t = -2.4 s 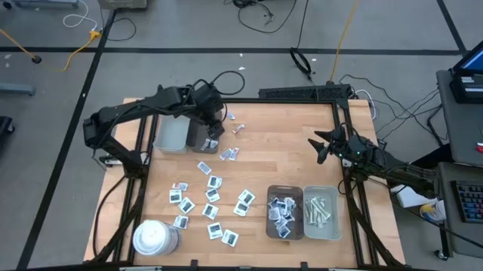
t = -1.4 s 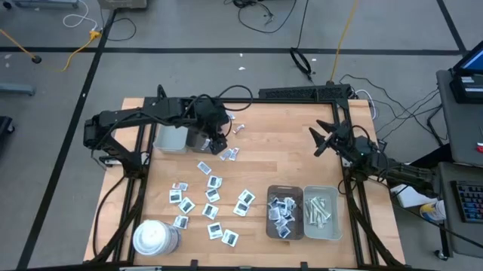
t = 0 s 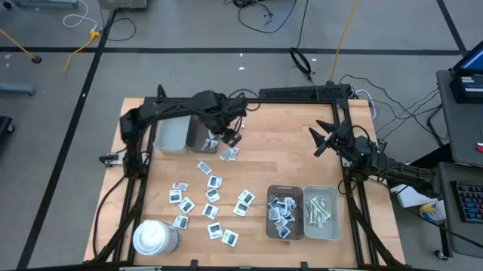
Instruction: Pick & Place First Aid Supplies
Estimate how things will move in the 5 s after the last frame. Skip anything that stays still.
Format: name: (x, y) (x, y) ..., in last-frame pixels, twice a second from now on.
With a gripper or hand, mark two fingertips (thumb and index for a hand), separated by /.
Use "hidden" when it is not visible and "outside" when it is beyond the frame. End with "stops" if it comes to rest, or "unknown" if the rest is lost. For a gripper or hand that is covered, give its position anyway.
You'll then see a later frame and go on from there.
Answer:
small white packet: (234, 154) (234, 154) (234, 154) (234, 154) (233, 154) (232, 154) (229, 142) (217, 128) (211, 130) stops
robot's left gripper: (218, 132)/(227, 139) (228, 133)/(238, 138) (234, 142)/(243, 149) (231, 145)/(240, 151) (234, 148)/(239, 151) (237, 150)/(237, 150) (232, 134)/(232, 134) (219, 122)/(219, 122) (213, 122)/(213, 122) (210, 124)/(213, 126) (212, 123)/(218, 129)

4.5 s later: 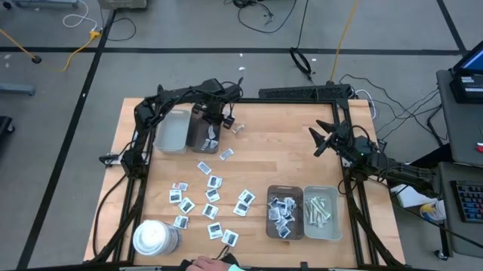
small white packet with red print: (239, 129) (239, 129) (239, 129) (239, 129) (239, 129) (239, 129) hidden hidden hidden hidden (211, 131)
human hand: (187, 269)/(198, 257) outside outside outside (219, 269)/(225, 261) (222, 269)/(228, 263) (224, 269)/(229, 263) (224, 269)/(229, 263) (221, 269)/(227, 263) outside outside
robot's left gripper: (210, 124)/(213, 126) (212, 123)/(218, 129) (219, 125)/(223, 131) (228, 117)/(231, 123) (234, 118)/(237, 124) (236, 125)/(239, 131) (235, 126)/(238, 132) (234, 130)/(234, 130) (234, 127)/(234, 127) (226, 128)/(226, 128) (209, 129)/(209, 129)

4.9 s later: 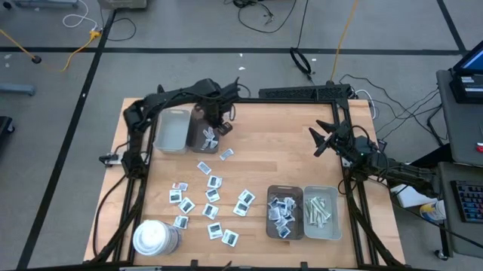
human hand: outside outside outside (180, 268)/(190, 245) (186, 268)/(199, 237) (189, 268)/(207, 228) (189, 269)/(212, 227) (188, 269)/(214, 225) stops
robot's left gripper: (214, 128)/(214, 128) (205, 132)/(206, 133) (206, 129)/(213, 134) (215, 112)/(221, 116) (228, 105)/(233, 110) (228, 109)/(232, 115) (229, 114)/(233, 119) (227, 119)/(230, 124) (229, 122)/(229, 122) (231, 118)/(231, 118) (233, 116)/(234, 117)

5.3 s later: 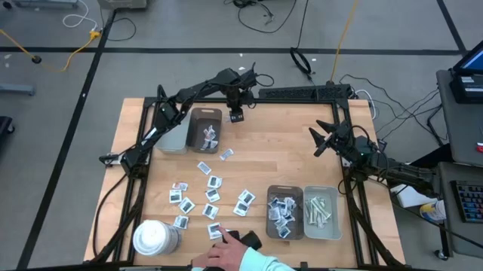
small white packet: (229, 118) (229, 118) (229, 117) (229, 116) (216, 124) (208, 129) stops
human hand: (192, 263)/(218, 227) (193, 266)/(220, 233) (195, 268)/(214, 238) (198, 269)/(208, 242) outside outside outside outside outside outside outside
robot's left gripper: (235, 111)/(236, 117) (233, 115)/(234, 120) (233, 120)/(233, 120) (236, 113)/(236, 113) (223, 117)/(223, 117) (209, 126)/(209, 126) (209, 132)/(210, 133) (208, 129)/(215, 134) (210, 131)/(215, 135) (222, 134)/(227, 140) (225, 142)/(229, 148)

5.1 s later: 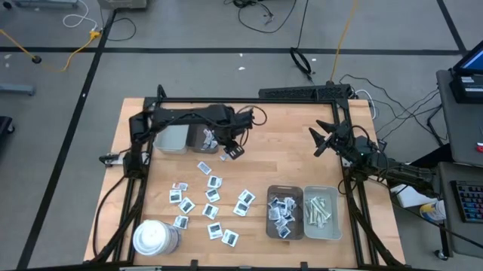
small white packet: (226, 154) (226, 154) (225, 157) (228, 160) (225, 155) (217, 144) (206, 131) (205, 133) (205, 130) hidden hidden
robot's left gripper: (225, 144)/(229, 150) (228, 151)/(231, 157) (227, 154)/(230, 159) (228, 160)/(228, 160) (231, 151)/(231, 151) (222, 137)/(223, 137) (207, 124)/(207, 124) (207, 130)/(207, 130) (207, 127)/(209, 129) (204, 123)/(207, 131) (202, 140)/(197, 146)

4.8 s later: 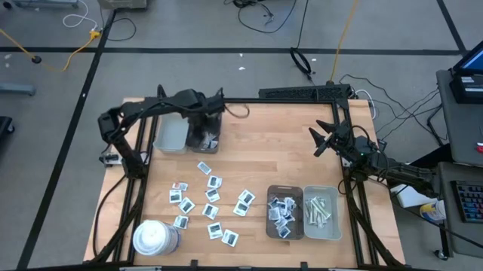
small white packet with red print: (211, 134) hidden hidden (211, 134) (210, 133) (210, 133) (215, 140) stops
small white packet: hidden hidden hidden (208, 132) (208, 130) (207, 129) (213, 139) (213, 140) hidden hidden (208, 147)
small white packet: hidden hidden hidden (205, 130) (204, 128) (203, 127) (210, 138) (212, 139) hidden (216, 148) (216, 148)
small white packet: (204, 168) (204, 168) hidden hidden hidden hidden hidden hidden hidden (193, 153) (201, 139)
robot's left gripper: (203, 131)/(200, 139) (204, 152)/(198, 158) (205, 160)/(198, 166) (209, 166)/(203, 172) (209, 169)/(203, 176) (207, 178)/(205, 180) (205, 177)/(205, 177) (203, 171)/(203, 171) (201, 160)/(201, 160) (203, 152)/(203, 153) (211, 129)/(211, 129)

